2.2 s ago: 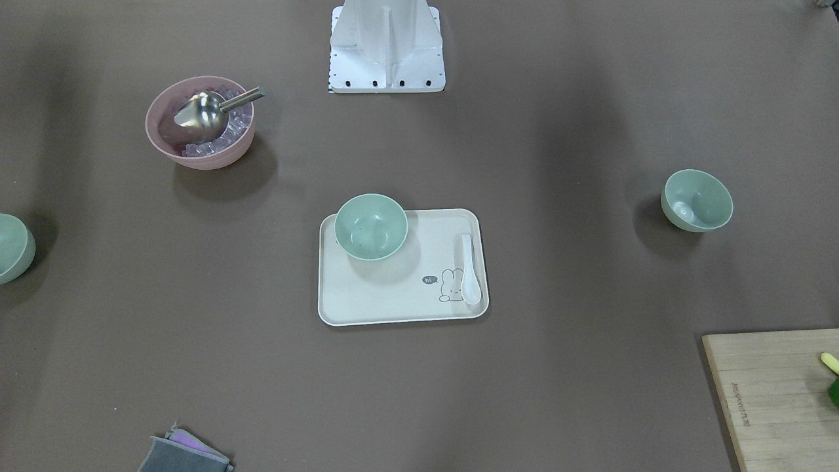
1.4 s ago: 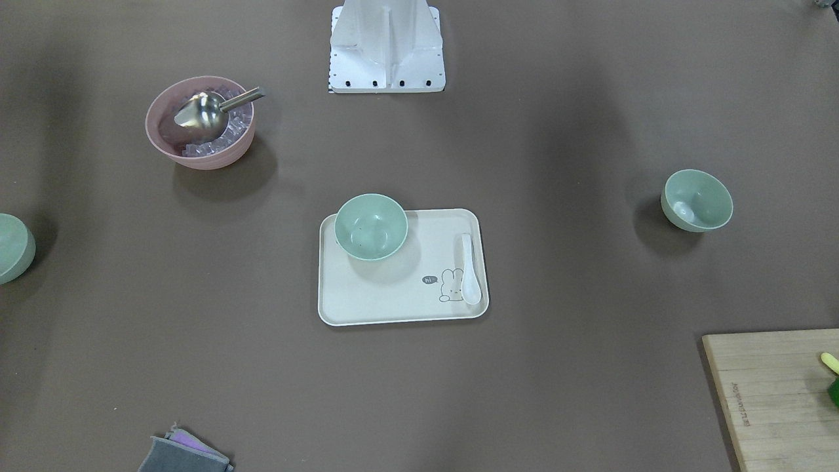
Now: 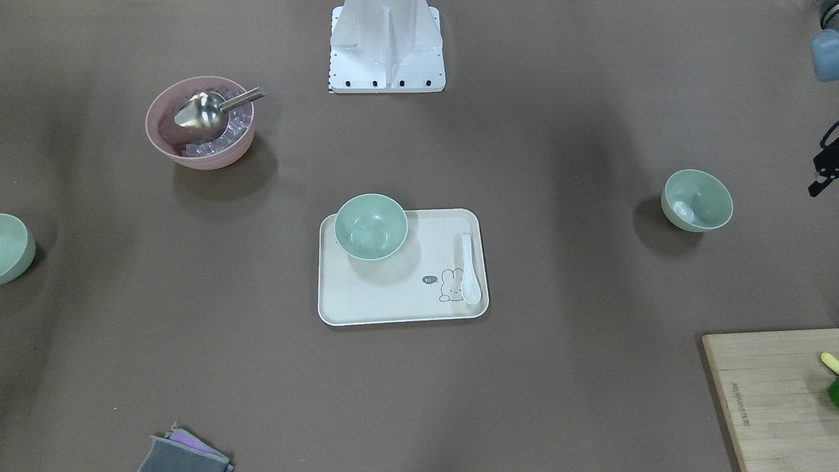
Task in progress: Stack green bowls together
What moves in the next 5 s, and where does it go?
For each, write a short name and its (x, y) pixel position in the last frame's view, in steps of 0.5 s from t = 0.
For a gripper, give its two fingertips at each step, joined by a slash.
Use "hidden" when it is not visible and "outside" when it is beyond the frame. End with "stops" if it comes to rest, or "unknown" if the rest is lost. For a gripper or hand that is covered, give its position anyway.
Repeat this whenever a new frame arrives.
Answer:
green bowl: (696, 201) (696, 201) (696, 201) (696, 201) (696, 201) (696, 201) (682, 201) (660, 201) (628, 200) (533, 198) (438, 196)
robot's left gripper: outside/(816, 194) (827, 212)/(777, 200) (786, 204)/(743, 196) (762, 206)/(735, 201) (742, 205)/(726, 201) (734, 204)/(723, 202) (729, 204)/(724, 203) (713, 206)/(711, 205) (667, 208)/(665, 207) (549, 210)/(547, 210) (460, 192)/(458, 192)

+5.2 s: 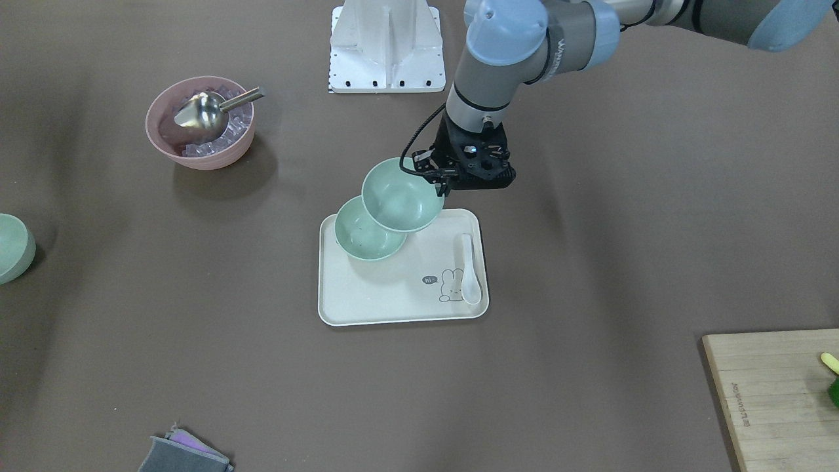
green bowl: (402, 195) (391, 204) (379, 213) (367, 222) stops
robot's left gripper: (438, 195)/(436, 195) (408, 202)/(406, 202) (405, 210)/(403, 211) (405, 218)/(403, 218) (408, 219)/(406, 219) (407, 219)/(405, 219) (408, 219)/(406, 219) (407, 219)/(405, 219) (418, 217)/(394, 218) (513, 212)/(465, 208) (676, 223)/(625, 211)

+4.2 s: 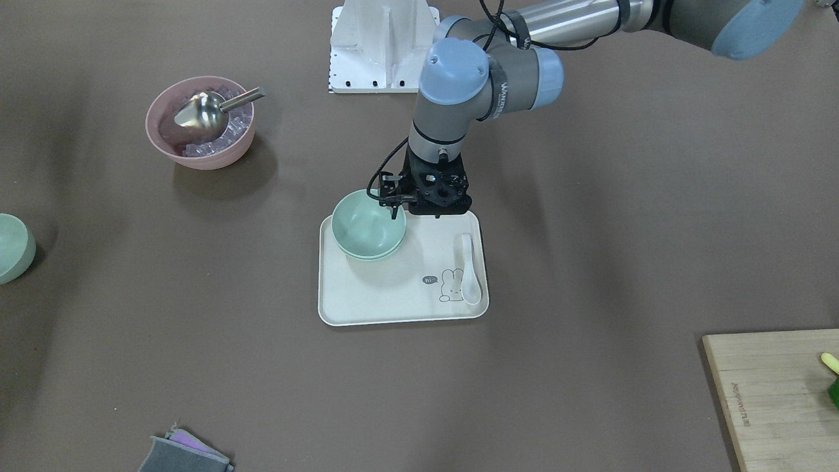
robot's left gripper: (438, 216)/(401, 216) (580, 218)/(532, 211) (714, 218)/(663, 206) (726, 215)/(675, 203) (726, 213)/(675, 201) (725, 213)/(674, 201) (724, 213)/(674, 200) (712, 208)/(664, 194) stops

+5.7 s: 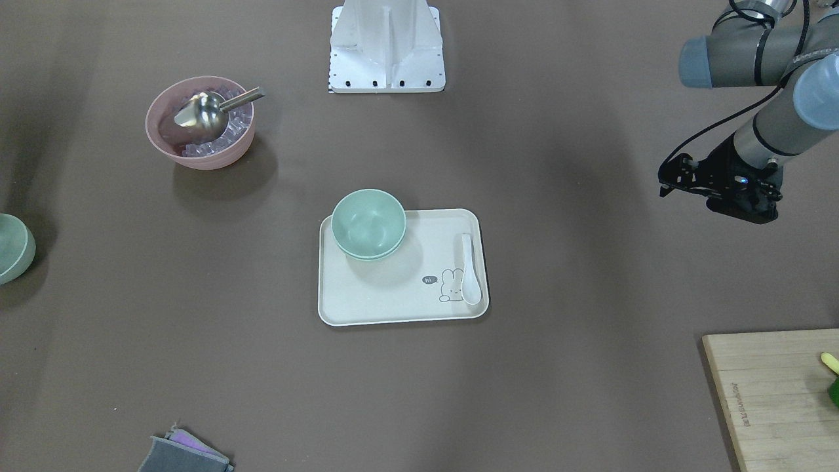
green bowl: (1, 249) (9, 254) (19, 259) (69, 273) (175, 257) (286, 238) (356, 225) (361, 221) (366, 217) stops
robot's left gripper: (711, 207)/(664, 194) (711, 207)/(663, 193) (711, 207)/(664, 193) (713, 207)/(666, 193) (751, 206)/(702, 193) outside/(791, 184) outside/(806, 175) stops
robot's right gripper: outside outside outside (12, 277)/(10, 276) (183, 264)/(181, 263) (282, 240)/(280, 239) (334, 212)/(331, 211) stops

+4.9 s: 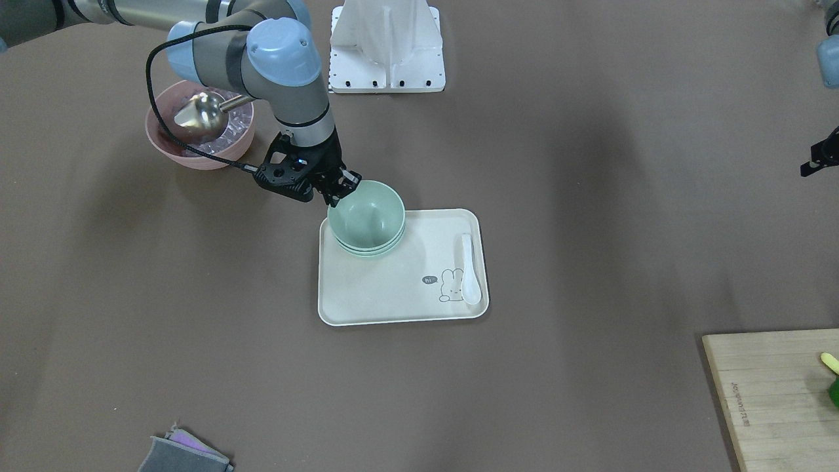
robot's left gripper: outside/(805, 173) outside/(804, 173) outside/(804, 173) outside/(804, 173) outside/(804, 173) outside/(804, 173) outside/(804, 173) outside/(803, 173) outside/(803, 173) outside/(805, 172) outside/(812, 158)
robot's right gripper: (334, 209)/(332, 208) (334, 209)/(332, 209) (335, 210)/(333, 209) (335, 210)/(333, 209) (336, 215)/(334, 214) (341, 221)/(339, 220) (341, 219)/(339, 219) (341, 218)/(339, 217) (345, 220)/(329, 218) (321, 231)/(273, 226) (122, 253)/(58, 257)

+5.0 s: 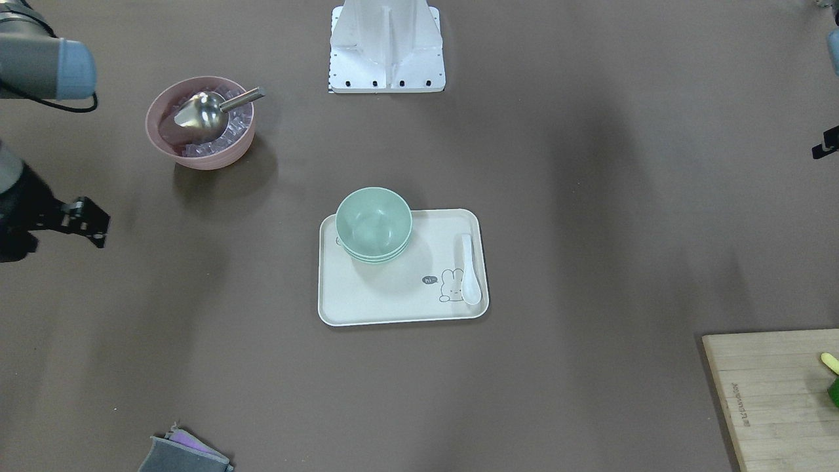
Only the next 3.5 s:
robot's left gripper: outside/(814, 156) outside/(831, 136) outside outside outside stops
robot's right gripper: (98, 252)/(33, 256) outside outside outside outside outside outside outside

